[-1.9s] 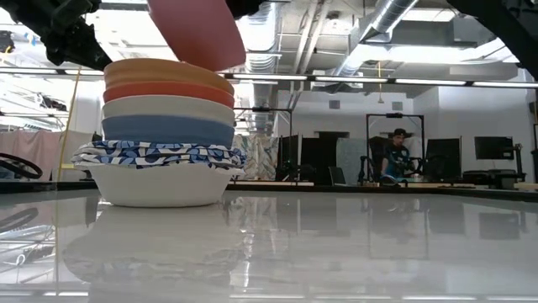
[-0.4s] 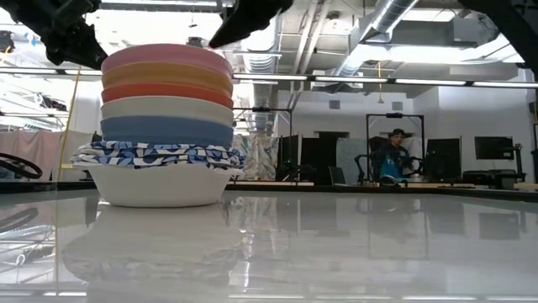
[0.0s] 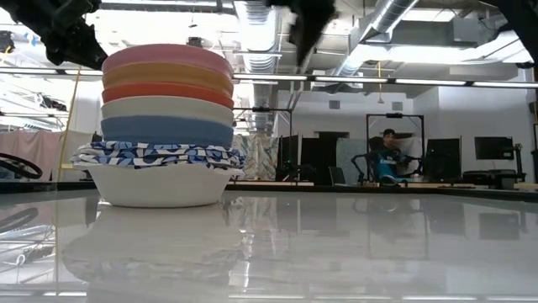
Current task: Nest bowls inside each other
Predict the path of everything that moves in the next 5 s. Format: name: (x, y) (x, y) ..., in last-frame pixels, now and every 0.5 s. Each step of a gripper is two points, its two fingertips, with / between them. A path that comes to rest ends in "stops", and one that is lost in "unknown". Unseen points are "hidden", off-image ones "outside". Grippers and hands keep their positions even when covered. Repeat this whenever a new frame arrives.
robot's right gripper: (296, 56)/(292, 64) (433, 86)/(428, 93) outside outside outside outside outside outside outside outside outside

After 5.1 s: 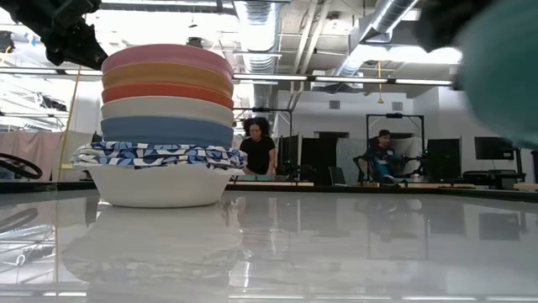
pink bowl: (167, 74) (167, 74) (167, 74) (167, 74) (167, 74) (167, 74) (184, 75) (186, 75) (182, 76) stops
green bowl: (523, 72) (395, 61) (339, 49) (283, 37) (237, 29) (206, 29) (193, 43) (182, 59) (176, 63) (176, 64) (180, 65)
orange bowl: (167, 90) (167, 90) (167, 90) (167, 90) (167, 90) (167, 90) (183, 90) (185, 90) (181, 92) stops
red bowl: (167, 109) (167, 109) (167, 109) (167, 109) (167, 109) (167, 109) (181, 107) (183, 108) (180, 109) stops
cream bowl: (167, 121) (167, 121) (167, 121) (167, 121) (167, 121) (167, 121) (179, 120) (182, 121) (179, 122) stops
blue bowl: (167, 140) (167, 140) (167, 140) (167, 140) (167, 140) (167, 140) (178, 138) stops
blue and white patterned bowls: (159, 162) (159, 162) (159, 162) (159, 162) (159, 162) (159, 162) (166, 162) (168, 162) stops
wide white bowl: (160, 183) (160, 183) (160, 183) (160, 183) (160, 183) (160, 183) (166, 183) (168, 183) stops
robot's left gripper: (119, 72)/(119, 72) (119, 72)/(119, 72) (119, 72)/(119, 72) (119, 72)/(119, 72) (119, 72)/(119, 72) (119, 72)/(119, 72) (119, 72)/(119, 72) (119, 71)/(119, 71) (125, 64)/(125, 64) (176, 28)/(176, 28) (189, 43)/(189, 43)
robot's right gripper: outside (384, 93)/(384, 94) (321, 88)/(321, 88) (277, 68)/(277, 68) (234, 34)/(234, 34) (203, 24)/(203, 24) (196, 73)/(196, 73) (205, 78)/(203, 80) (215, 61)/(210, 70) outside outside

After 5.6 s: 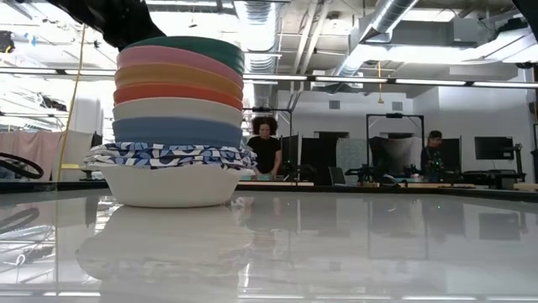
robot's left gripper: (184, 58)/(184, 58) (186, 26)/(186, 26) (178, 14)/(178, 14) (177, 16)/(177, 16) outside outside outside outside (110, 2)/(110, 2) (109, 41)/(109, 41) (79, 30)/(79, 30)
robot's right gripper: outside outside (232, 34)/(227, 39) (232, 69)/(228, 73) (258, 10)/(252, 16) outside outside/(392, 7) (393, 50)/(388, 55) (407, 44)/(403, 50) (423, 50)/(418, 56) (434, 73)/(426, 79)

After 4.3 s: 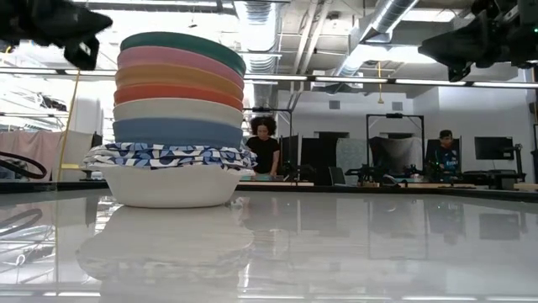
robot's left gripper: (110, 19)/(110, 19) (90, 36)/(89, 36) (63, 22)/(63, 22) (65, 30)/(65, 30) (100, 62)/(100, 62) (106, 71)/(106, 71) (111, 73)/(111, 73) stops
robot's right gripper: (418, 46)/(414, 52) (427, 78)/(421, 83) (438, 70)/(429, 74) (425, 78)/(419, 82) stops

